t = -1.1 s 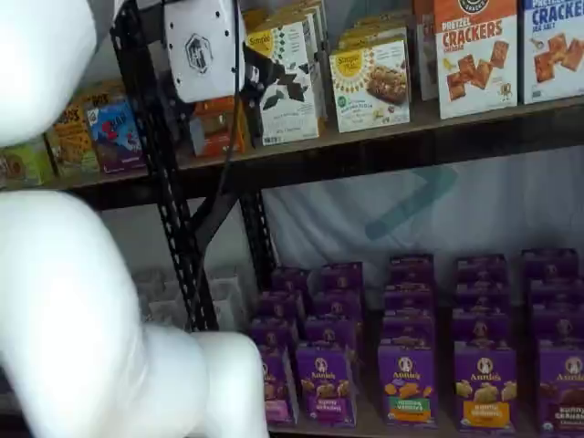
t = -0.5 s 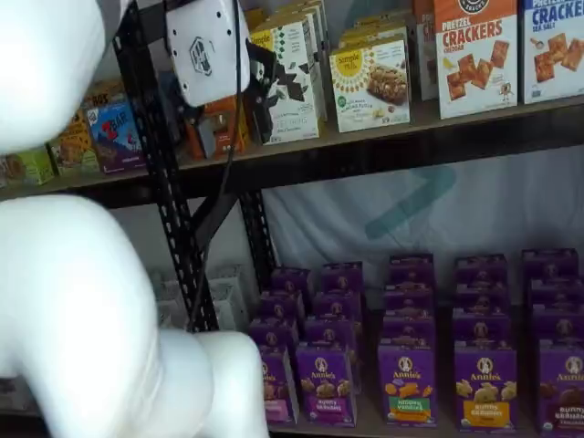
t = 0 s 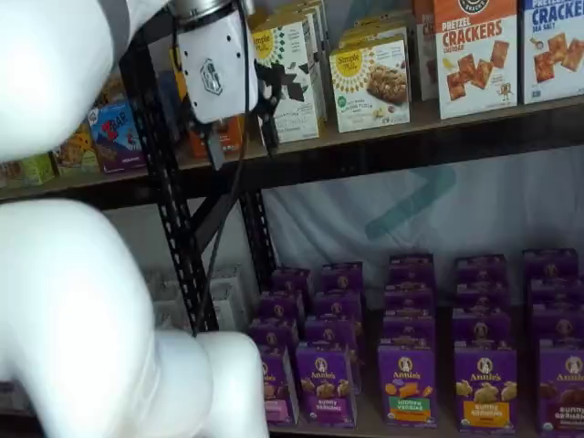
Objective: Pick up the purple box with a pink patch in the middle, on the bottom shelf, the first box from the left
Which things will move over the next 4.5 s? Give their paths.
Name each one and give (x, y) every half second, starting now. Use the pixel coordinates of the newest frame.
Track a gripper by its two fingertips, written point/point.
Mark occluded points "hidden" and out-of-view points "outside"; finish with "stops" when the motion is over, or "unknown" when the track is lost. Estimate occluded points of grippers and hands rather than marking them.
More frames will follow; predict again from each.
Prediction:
gripper: (220, 161)/(270, 150) (230, 192)/(277, 187) (244, 242)/(288, 240) (263, 280)/(303, 277) (273, 310)/(311, 307) (277, 329)/(312, 327) (272, 339)/(306, 341) (268, 336)/(301, 338) (260, 326)/(291, 327) (253, 330)/(284, 331)

